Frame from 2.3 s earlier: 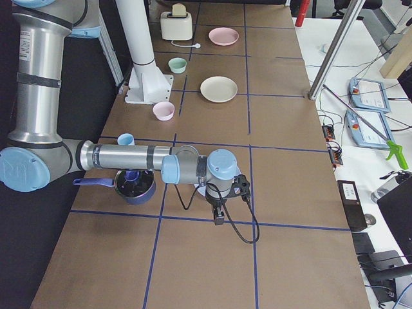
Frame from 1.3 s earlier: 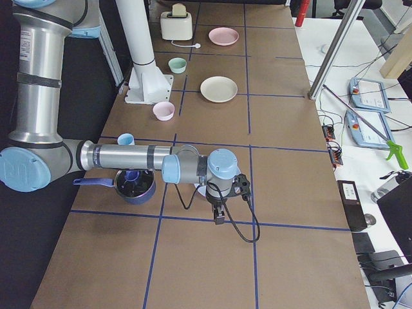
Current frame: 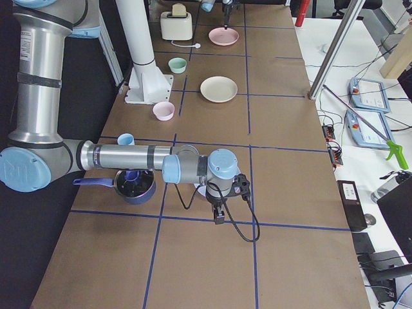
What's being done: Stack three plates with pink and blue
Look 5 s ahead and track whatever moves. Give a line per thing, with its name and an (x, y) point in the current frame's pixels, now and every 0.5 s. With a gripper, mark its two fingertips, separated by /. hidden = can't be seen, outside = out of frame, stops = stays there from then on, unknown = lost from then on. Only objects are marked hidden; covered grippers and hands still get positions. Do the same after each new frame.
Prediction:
pink plate: (223, 36) (224, 36) (224, 39) (231, 48) (232, 60) (222, 80) (220, 85) (219, 88) stops
robot's left gripper: (226, 29)/(225, 33) (225, 32)/(225, 33) (226, 34)/(225, 34) (234, 38)/(234, 38) (231, 55)/(231, 55) (220, 72)/(220, 72) (216, 76)/(216, 76) (216, 76)/(216, 77) (222, 66)/(222, 70) (233, 34)/(230, 40) (227, 3)/(224, 8)
robot's right gripper: (212, 198)/(217, 220) (212, 198)/(216, 220) (212, 198)/(216, 220) (212, 198)/(216, 220) (212, 198)/(216, 220) (212, 198)/(216, 220) (211, 199)/(216, 221) (212, 198)/(216, 220) (213, 197)/(218, 219) (215, 192)/(220, 214) (218, 187)/(222, 208)

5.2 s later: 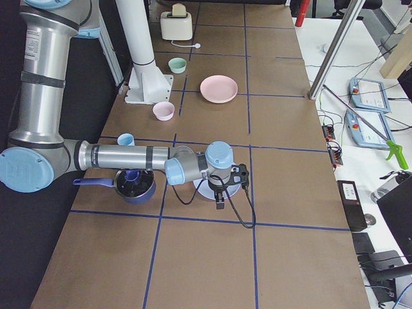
blue plate: (217, 180) (217, 178) (218, 177) (220, 171) (228, 148) (230, 129) (226, 113) (222, 98) (219, 88) stops
robot's right gripper: (217, 185)/(220, 205) (216, 188)/(215, 207) (215, 190)/(214, 206) (215, 195)/(215, 197) (223, 176)/(223, 177) (236, 130)/(236, 131) (230, 100)/(230, 101) (219, 96)/(218, 96) (216, 95)/(215, 99) (227, 95)/(224, 107) (247, 117)/(248, 131)

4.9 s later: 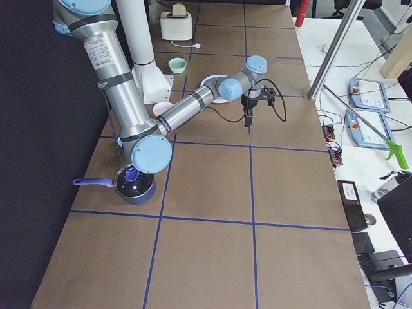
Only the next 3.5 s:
robot's right gripper: (245, 113)/(246, 127) (243, 161)/(249, 180) (218, 193)/(222, 215) (211, 198)/(214, 220) stops

